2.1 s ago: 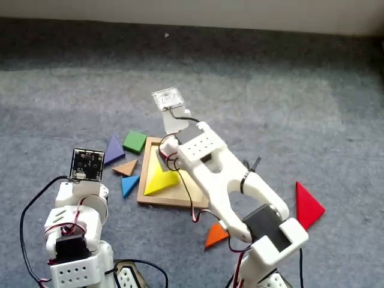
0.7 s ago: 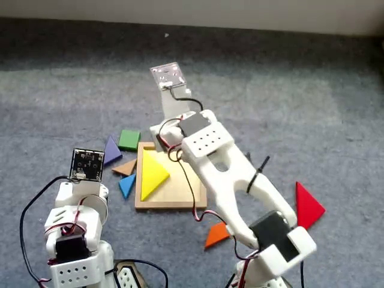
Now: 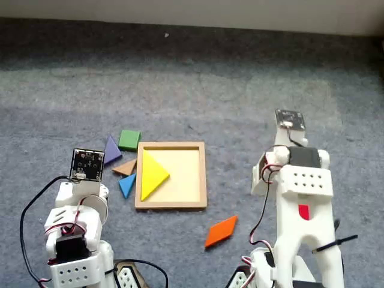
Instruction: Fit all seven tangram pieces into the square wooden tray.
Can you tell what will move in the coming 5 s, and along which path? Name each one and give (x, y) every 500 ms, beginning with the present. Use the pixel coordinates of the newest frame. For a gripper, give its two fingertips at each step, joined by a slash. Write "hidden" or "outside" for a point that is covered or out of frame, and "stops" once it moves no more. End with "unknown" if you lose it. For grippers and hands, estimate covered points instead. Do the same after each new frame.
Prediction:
red large triangle: (307, 209) (307, 209) (307, 209) (307, 209) (307, 209) (307, 209) (308, 206) (308, 187) (295, 185) (297, 182) (298, 181)
right gripper: (264, 185)/(282, 187) (291, 204)/(313, 210) (293, 206)/(315, 212) (295, 207)/(317, 214) (294, 207)/(316, 213) (294, 206)/(316, 212) (297, 205)/(316, 208) (298, 190)/(317, 190) (273, 192)/(290, 181) (286, 189)/(303, 180) (288, 189)/(305, 180)

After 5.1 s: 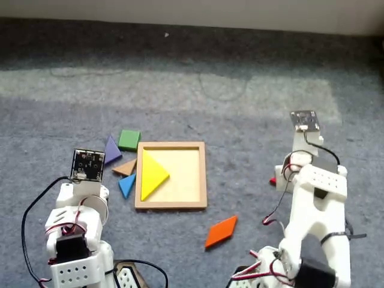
red large triangle: (298, 181) (298, 181) (295, 179) hidden (268, 167) (266, 167) stops
right gripper: (288, 188)/(305, 181) (281, 179)/(305, 174) (273, 184)/(299, 174) (268, 195)/(290, 179) (264, 193)/(284, 177) (255, 178)/(277, 169) (244, 176)/(270, 171) (250, 163)/(274, 159) (252, 160)/(275, 157) (251, 164)/(274, 161) (243, 164)/(267, 160)

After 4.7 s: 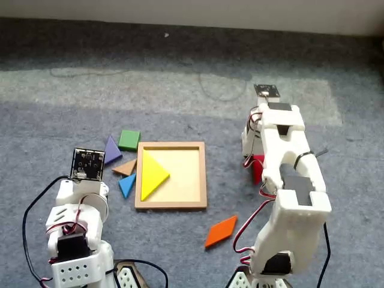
red large triangle: (265, 166) (264, 166) (263, 167) (263, 167) (262, 167) (261, 168) (261, 168) (259, 168) stops
right gripper: (250, 165)/(274, 162) (238, 163)/(262, 159) (225, 162)/(249, 155) (222, 162)/(246, 155) (232, 165)/(256, 158) (243, 169)/(266, 162) (245, 169)/(267, 163) (245, 169)/(267, 163) (244, 169)/(266, 162) (244, 168)/(265, 161) (243, 167)/(264, 159)

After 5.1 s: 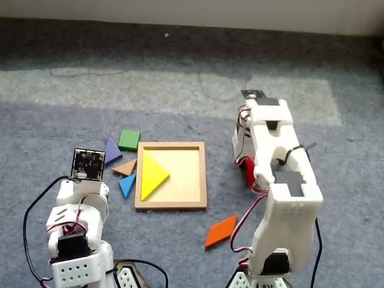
red large triangle: (257, 167) (255, 157) (251, 144) (247, 139) (247, 140) (247, 141) (246, 141) (244, 141) (236, 143) (221, 143) (201, 149)
right gripper: (243, 167)/(264, 159) (244, 161)/(263, 153) (243, 152)/(262, 145) (241, 151)/(260, 143) (238, 153)/(258, 144) (233, 151)/(255, 142) (232, 147)/(253, 137) (231, 144)/(251, 133) (224, 145)/(242, 134) (209, 145)/(226, 134) (192, 160)/(208, 147)

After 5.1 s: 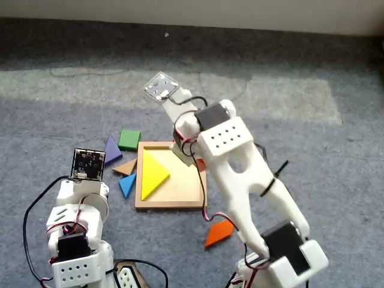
red large triangle: (197, 151) hidden hidden (191, 172) (187, 173) (187, 172) (184, 169) (181, 163) (177, 160) (175, 158) (174, 157)
right gripper: (189, 163)/(205, 151) (184, 177)/(198, 164) (178, 191)/(192, 178) (182, 177)/(197, 164) (187, 172)/(203, 160) (188, 188)/(202, 177) (189, 187)/(201, 178) (191, 173)/(202, 165) (190, 170)/(201, 162) (193, 172)/(205, 165) (194, 175)/(205, 168)

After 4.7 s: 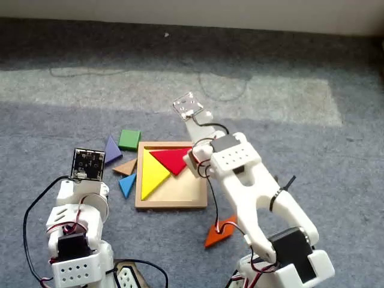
left gripper: (88, 200)/(95, 201) (88, 200)/(95, 201) (88, 200)/(95, 201) (85, 200)/(92, 201) (84, 193)/(92, 195) (84, 184)/(96, 186) (94, 160)/(120, 164) (107, 144)/(131, 150) (111, 133)/(135, 139) (116, 137)/(140, 142) (122, 137)/(142, 144)
right gripper: (197, 176)/(208, 169) (193, 175)/(203, 167) (197, 184)/(208, 176) (233, 185)/(244, 181) (248, 184)/(259, 182) (261, 182)/(271, 181) (262, 177)/(272, 176) stops

